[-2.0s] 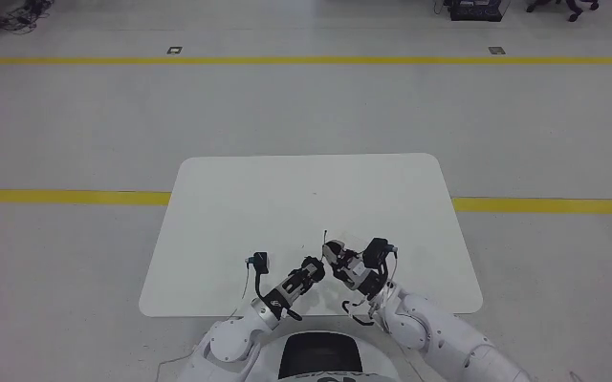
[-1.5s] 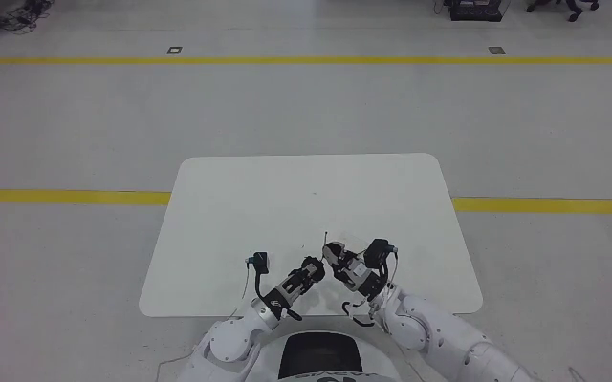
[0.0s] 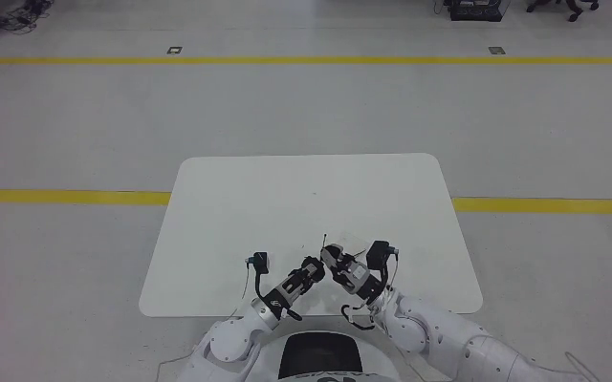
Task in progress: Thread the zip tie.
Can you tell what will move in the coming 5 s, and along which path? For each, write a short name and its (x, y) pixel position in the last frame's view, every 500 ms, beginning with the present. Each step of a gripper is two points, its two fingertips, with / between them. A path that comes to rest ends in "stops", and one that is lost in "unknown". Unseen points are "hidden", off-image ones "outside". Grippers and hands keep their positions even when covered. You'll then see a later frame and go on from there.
black zip tie: (322, 249) (323, 249) (325, 250) (323, 252) (325, 252) (327, 252) (318, 246) (310, 240) (297, 236) stops
robot's left gripper: (319, 262)/(319, 262) (319, 262)/(319, 262) (319, 262)/(319, 262) (319, 262)/(319, 262) (319, 262)/(319, 262) (319, 262)/(319, 262) (312, 254)/(312, 254) (307, 253)/(307, 253) (295, 250)/(294, 249) (288, 251)/(288, 250) (290, 252)/(290, 252)
robot's right gripper: (321, 250)/(322, 250) (322, 249)/(322, 249) (324, 250)/(324, 250) (323, 252)/(323, 252) (323, 253)/(324, 252) (329, 275)/(353, 243) (331, 273)/(354, 243) (333, 270)/(350, 245) (328, 262)/(344, 244) (324, 252)/(341, 242) (331, 238)/(342, 243)

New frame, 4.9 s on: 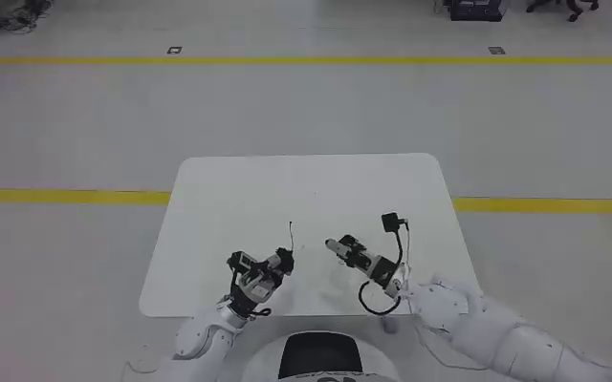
black zip tie: (293, 238) (295, 240) (301, 240) (320, 239) (325, 235) (321, 232) (321, 232) (321, 233) (319, 234) (315, 244) (315, 244)
robot's left gripper: (290, 252)/(289, 252) (293, 254)/(293, 254) (298, 254)/(298, 254) (324, 256)/(324, 255) (326, 252)/(326, 251) (322, 246)/(321, 246) (323, 245)/(323, 244) (324, 246)/(324, 246) (326, 247)/(326, 247) stops
robot's right gripper: (328, 243)/(341, 243) (369, 226)/(356, 246) (397, 238)/(366, 255) (390, 231)/(346, 263) (383, 228)/(338, 264) (382, 225)/(331, 263) (361, 231)/(327, 259) (353, 234)/(323, 261) (351, 235)/(323, 258) (337, 244)/(332, 249) (335, 246)/(332, 249)

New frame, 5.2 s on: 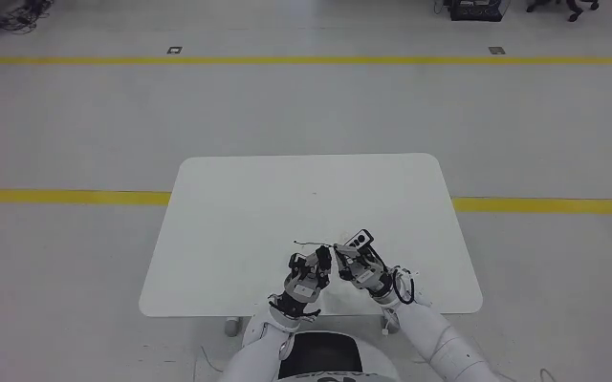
black zip tie: (316, 244) (320, 245) (325, 246) (330, 246) (333, 246) (335, 246) (337, 246) (339, 245) stops
robot's right gripper: (334, 248)/(333, 248) (335, 249)/(335, 250) (339, 248)/(339, 248) (343, 247)/(342, 247) (345, 246)/(345, 247) (346, 246)/(346, 246) (349, 245)/(348, 245) (352, 244)/(351, 244) stops

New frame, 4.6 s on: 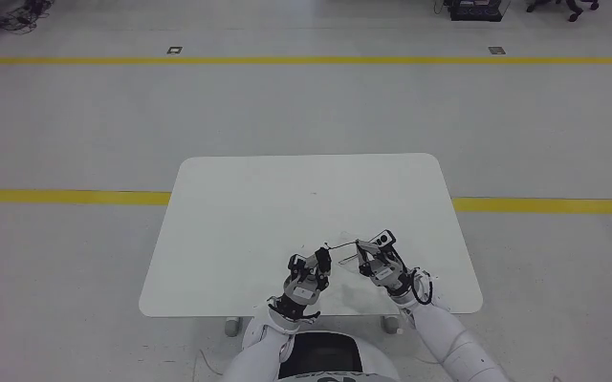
black zip tie: (343, 244) (344, 244) (345, 244) (345, 244) (345, 244) (344, 244) (343, 244) (326, 248) (317, 248) (322, 250) (323, 250)
robot's left gripper: (328, 251)/(327, 251) (328, 251)/(327, 251) (328, 251)/(328, 251) (329, 251)/(328, 250) (328, 250)/(327, 250) (327, 250)/(326, 250) (325, 249)/(324, 249) (310, 246)/(310, 246) (300, 247)/(299, 247) stops
robot's right gripper: (355, 243)/(355, 243) (356, 243)/(356, 243) (358, 242)/(357, 242) (358, 241)/(358, 242) (358, 241)/(358, 241) (359, 241)/(359, 241) (361, 241)/(360, 241) (371, 236)/(370, 237) (399, 223)/(362, 245) (410, 222)/(357, 252) (410, 222)/(357, 252)

